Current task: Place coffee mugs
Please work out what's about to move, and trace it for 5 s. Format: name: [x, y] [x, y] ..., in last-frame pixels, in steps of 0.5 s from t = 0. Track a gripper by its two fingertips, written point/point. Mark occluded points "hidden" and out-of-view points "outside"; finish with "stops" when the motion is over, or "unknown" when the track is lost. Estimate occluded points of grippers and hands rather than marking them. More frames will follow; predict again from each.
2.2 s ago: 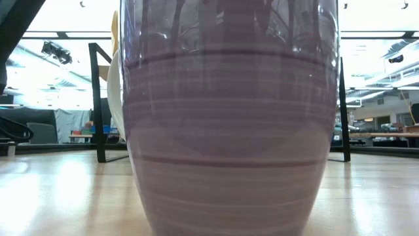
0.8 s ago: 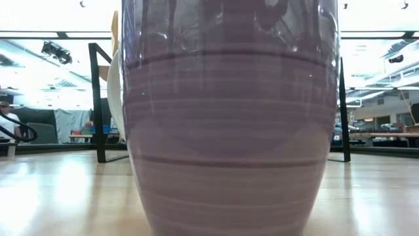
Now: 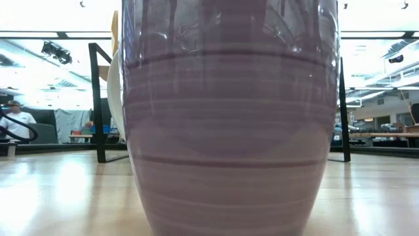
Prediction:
black robot gripper: outside outside outside outside outside outside outside outside outside [114, 8]/[142, 8] [115, 24]/[143, 24]

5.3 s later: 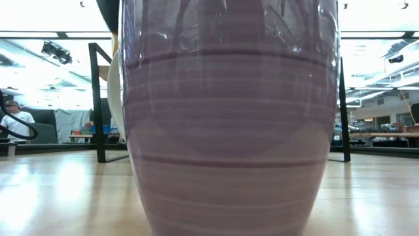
purple and white mug: [228, 110] [223, 110] [213, 109] stops
black robot gripper: [116, 31]/[143, 31] [91, 28]/[126, 43] [67, 35]/[110, 69] outside outside outside outside outside outside outside outside

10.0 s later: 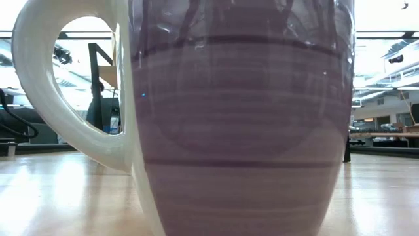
purple and white mug: [213, 108] [218, 108] [237, 110] [256, 108] [271, 107] [280, 108] [280, 108] [280, 108] [280, 108] [285, 109] [286, 102]
black robot gripper: outside [133, 5]/[151, 3] [208, 68]/[212, 65] [266, 82]/[256, 78] [288, 69]/[264, 63] [298, 40]/[244, 24] [259, 20]/[257, 13] [238, 30]/[261, 41] [241, 64]/[260, 66] [246, 83]/[261, 81] [264, 92]/[275, 85]

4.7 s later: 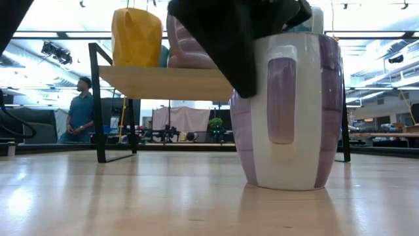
purple and white mug: [287, 109] [285, 98] [289, 49] [290, 8] [272, 5] [254, 7] stops
black robot gripper: [247, 96]/[260, 90] [276, 88]/[285, 83] outside outside outside outside outside outside outside outside outside

